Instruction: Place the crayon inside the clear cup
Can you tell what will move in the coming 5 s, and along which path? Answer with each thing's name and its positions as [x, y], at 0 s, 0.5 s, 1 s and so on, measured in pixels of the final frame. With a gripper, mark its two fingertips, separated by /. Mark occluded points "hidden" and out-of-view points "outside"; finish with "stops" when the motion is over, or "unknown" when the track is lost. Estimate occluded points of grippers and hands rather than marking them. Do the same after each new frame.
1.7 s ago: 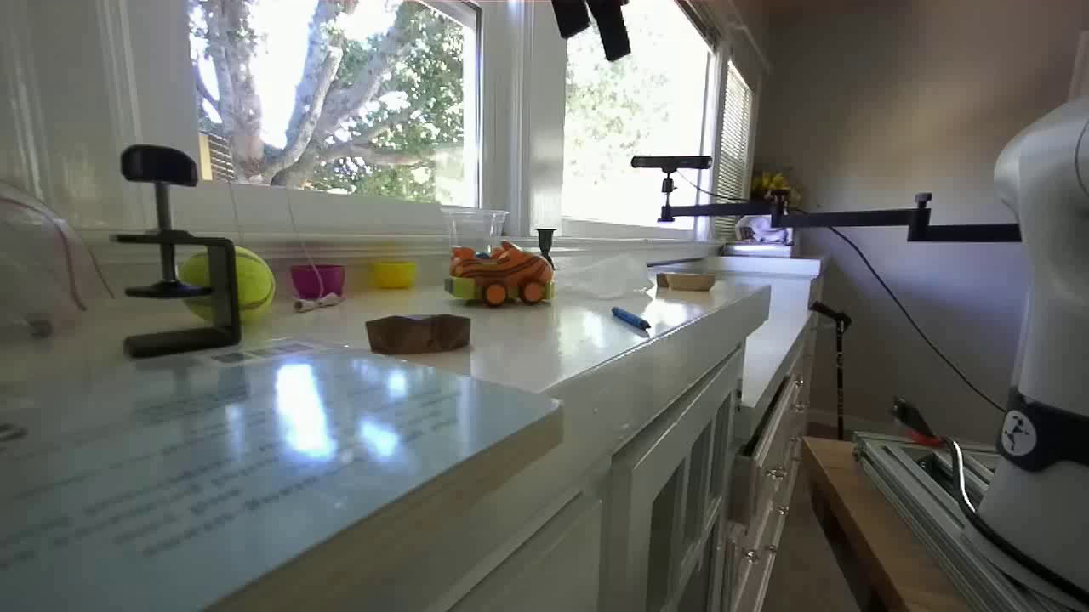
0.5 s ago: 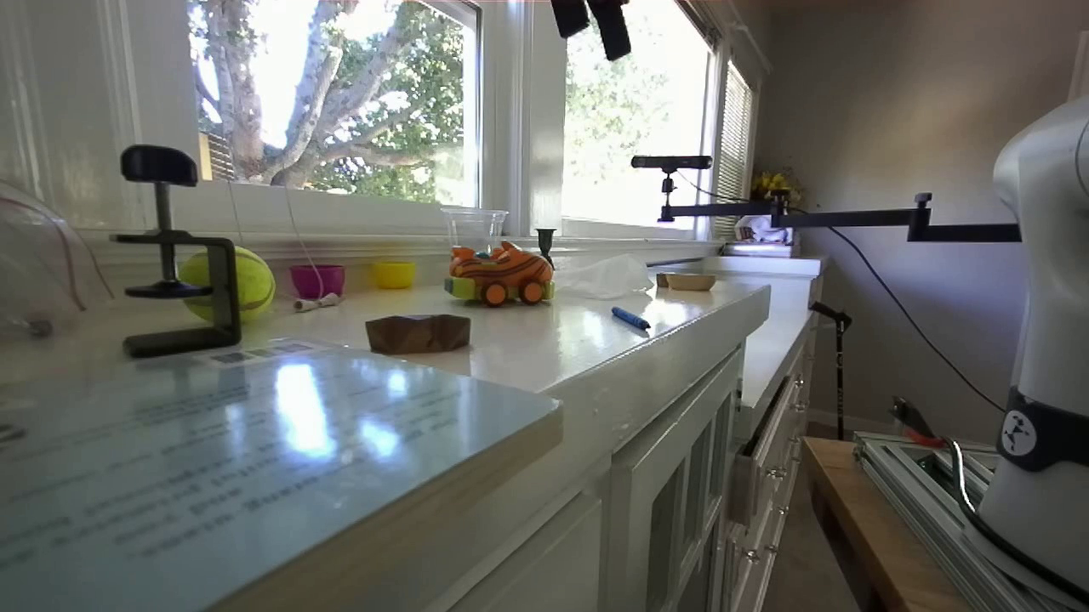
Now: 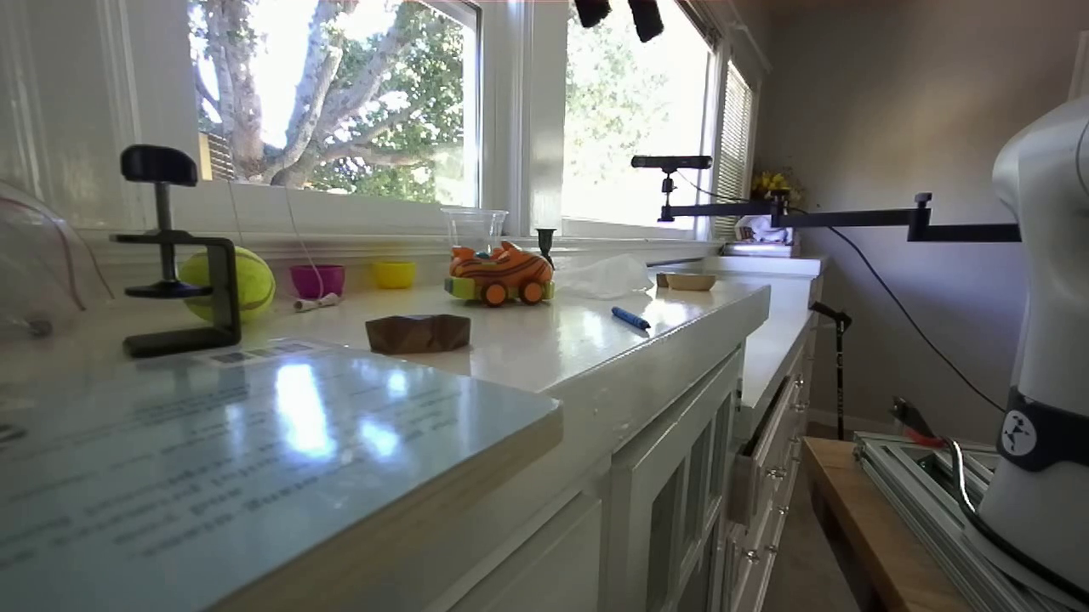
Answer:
gripper: [651, 37]/[600, 26] [715, 65]/[661, 70] [726, 162]/[666, 182] [691, 221]/[629, 242] [692, 221]/[628, 241] [699, 206]/[629, 229] [716, 242]/[639, 263] [687, 267]/[609, 277] [677, 286]/[596, 292] [685, 310]/[599, 316] [674, 314]/[594, 321]

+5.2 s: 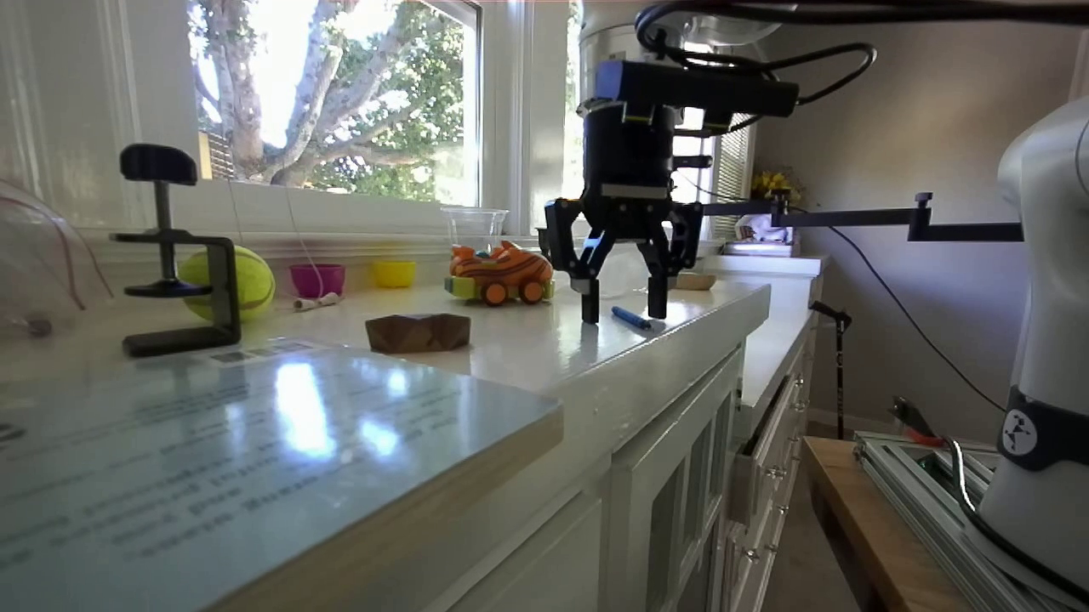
blue crayon: [631, 318] [619, 317] [621, 310] [607, 261] [586, 221] [567, 205] [562, 198] [547, 182] [500, 181] [471, 192] [473, 224]
gripper: [658, 315]/[595, 320] [625, 318]/[609, 319] [622, 316]/[614, 316] [607, 261]/[600, 263] [587, 217]/[581, 218] [565, 203]/[558, 203] [565, 198]/[558, 199] [550, 176]/[544, 177] [494, 173]/[489, 174] [468, 184]/[463, 184] [475, 184]/[454, 186]

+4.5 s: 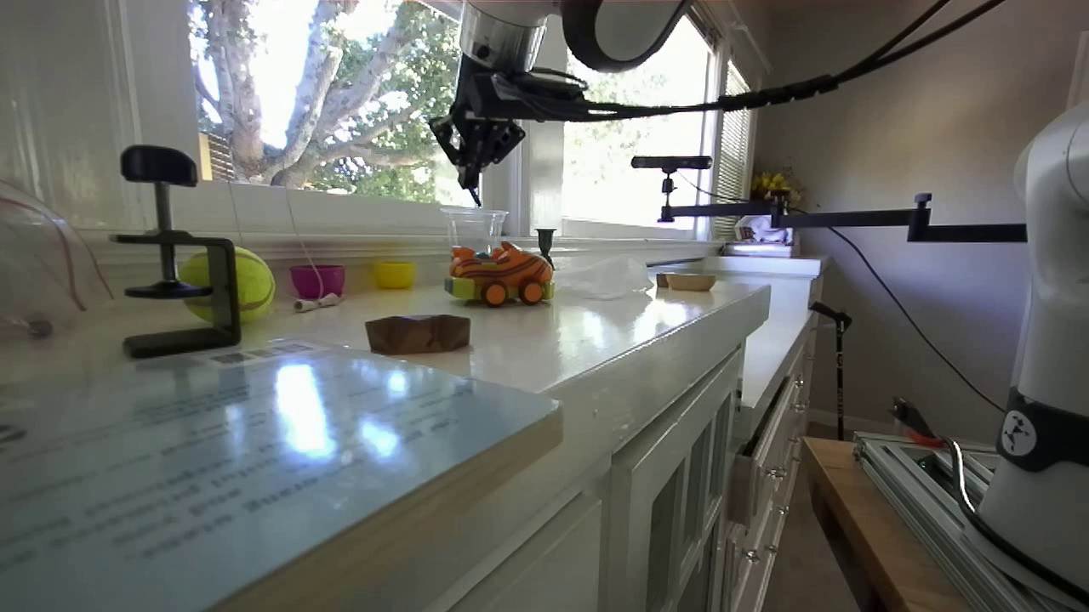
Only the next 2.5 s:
blue crayon: [471, 190] [473, 222] [474, 253] [475, 265] stops
gripper: [469, 183]/[463, 184] [474, 185]/[455, 186] [498, 176]/[448, 178] [501, 168]/[438, 164] [503, 157]/[438, 139] [529, 172]/[476, 163]

